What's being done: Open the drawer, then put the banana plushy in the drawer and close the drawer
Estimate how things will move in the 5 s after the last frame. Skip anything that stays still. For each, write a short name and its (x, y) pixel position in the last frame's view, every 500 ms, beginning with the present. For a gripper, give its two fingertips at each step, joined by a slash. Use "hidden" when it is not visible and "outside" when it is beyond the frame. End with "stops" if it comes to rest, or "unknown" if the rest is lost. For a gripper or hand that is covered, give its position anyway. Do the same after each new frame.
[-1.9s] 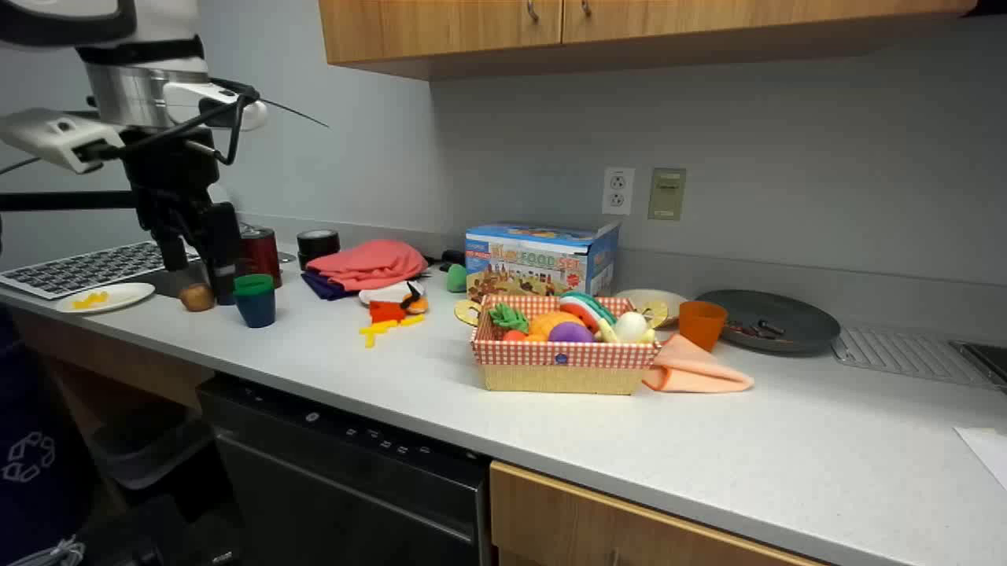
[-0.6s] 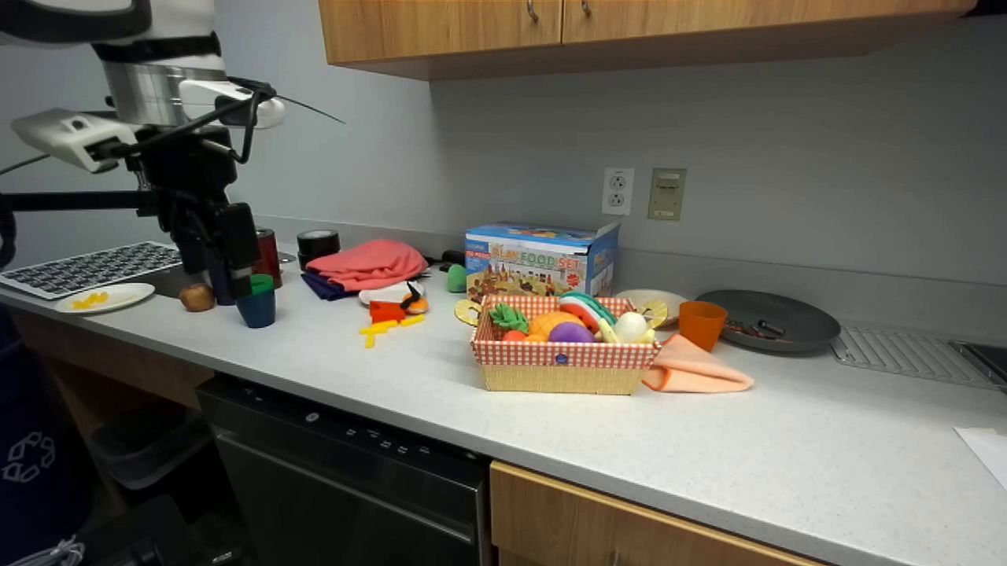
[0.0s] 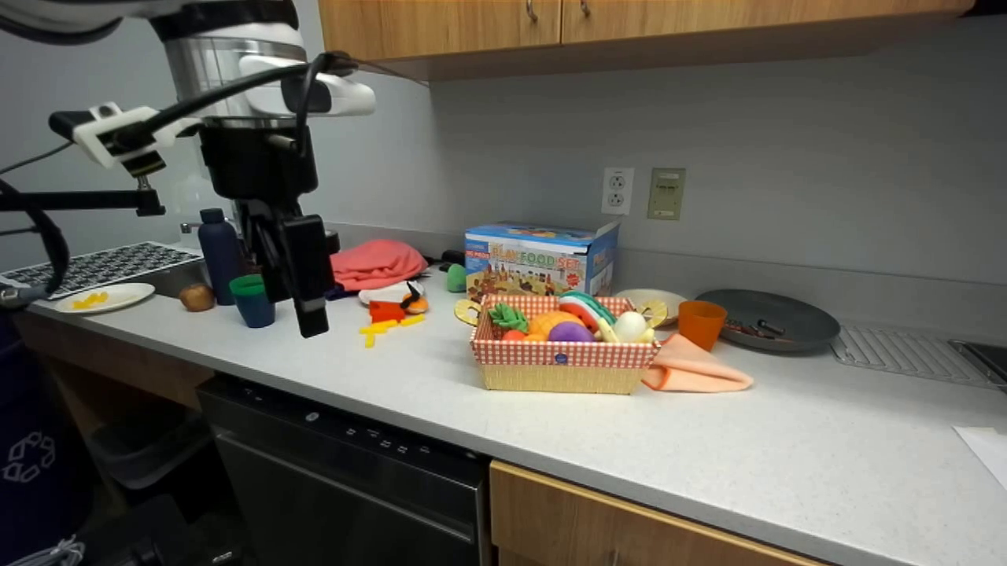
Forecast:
gripper: (316, 330)/(283, 300) (316, 332)/(283, 302) (398, 390)/(372, 334) (521, 479)/(489, 398) (563, 517)/(527, 431) (567, 534)/(538, 440) outside/(591, 522) outside outside outside outside

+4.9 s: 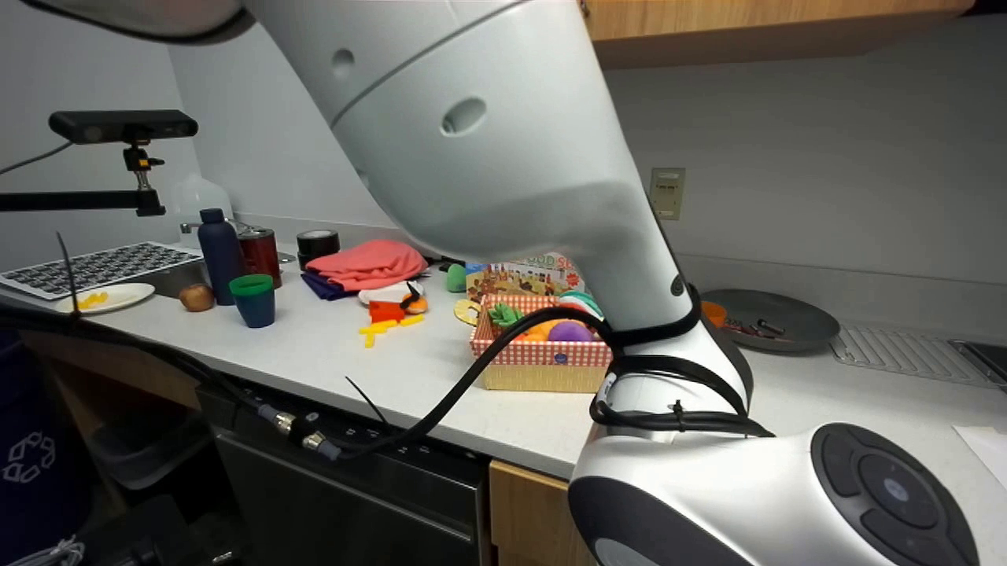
wooden drawer: (617, 535) (617, 535) (617, 535) (614, 535) (601, 540) (595, 545) (597, 543) (598, 542) (598, 542) (597, 543) hidden

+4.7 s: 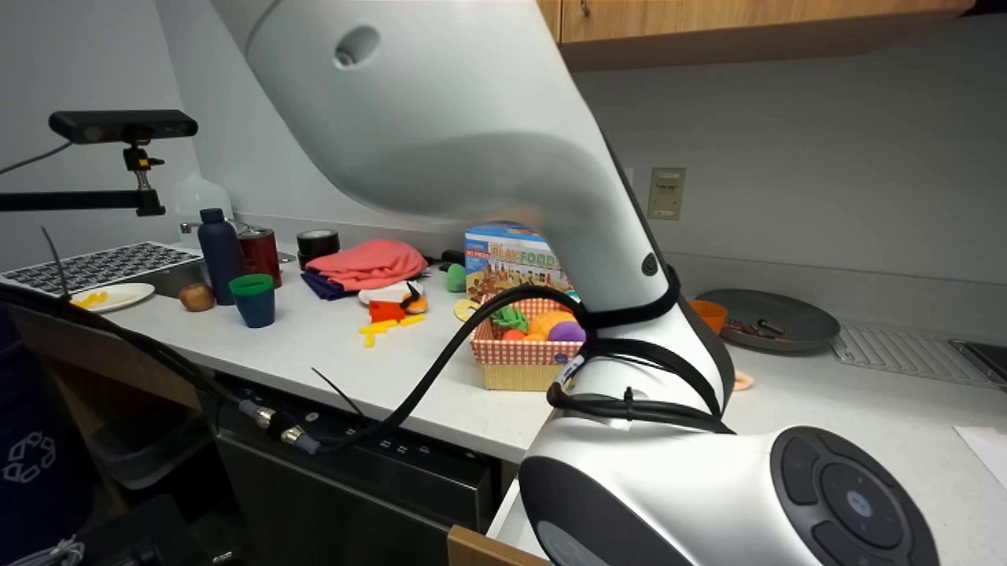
gripper: outside outside outside outside outside/(583, 541) (603, 474)/(562, 428) (599, 468)/(557, 423) (651, 392)/(590, 370) (657, 337)/(590, 333) (636, 329)/(574, 332) (606, 329)/(549, 333)

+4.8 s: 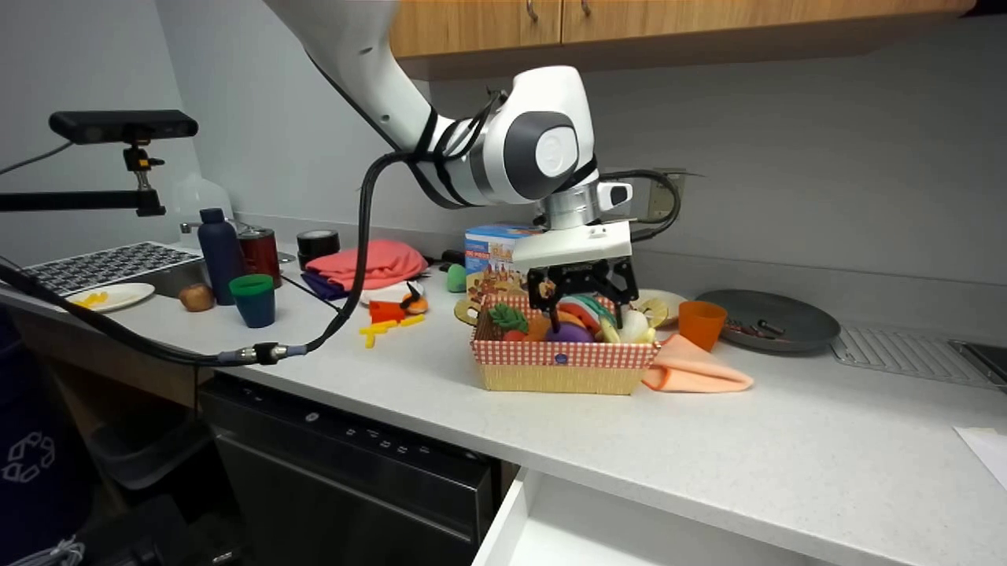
banana plushy: (628, 332) (629, 332) (631, 333) (632, 333) (630, 317) (638, 274) (651, 356) (678, 487) (656, 554) hidden hidden
purple plushy: (571, 336) (576, 337) (581, 338) (585, 337) (588, 317) (596, 275) (601, 346) (621, 459) (609, 535) (620, 560) hidden
gripper: (619, 326)/(560, 330) (598, 339)/(541, 341) (610, 352)/(557, 353) (603, 354)/(580, 354) (599, 323)/(585, 323) (607, 271)/(591, 273) (610, 349)/(592, 347) (633, 466)/(614, 456) (615, 544)/(597, 526) (666, 561)/(603, 509) (698, 518)/(615, 470)

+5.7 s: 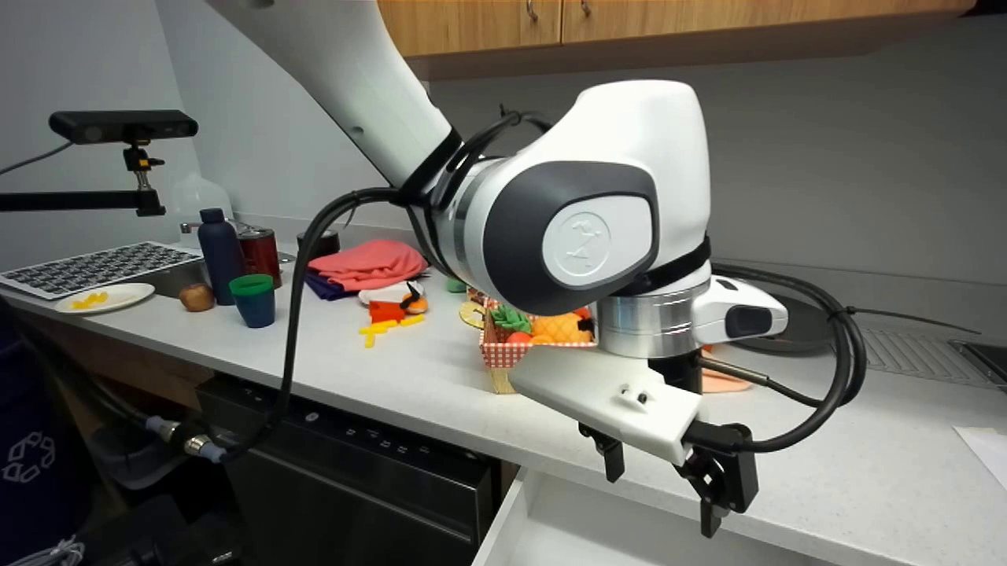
gripper: (708, 528)/(620, 481) outside outside outside outside outside outside outside/(572, 536) (664, 535)/(589, 507) (664, 503)/(583, 479) (652, 503)/(571, 478)

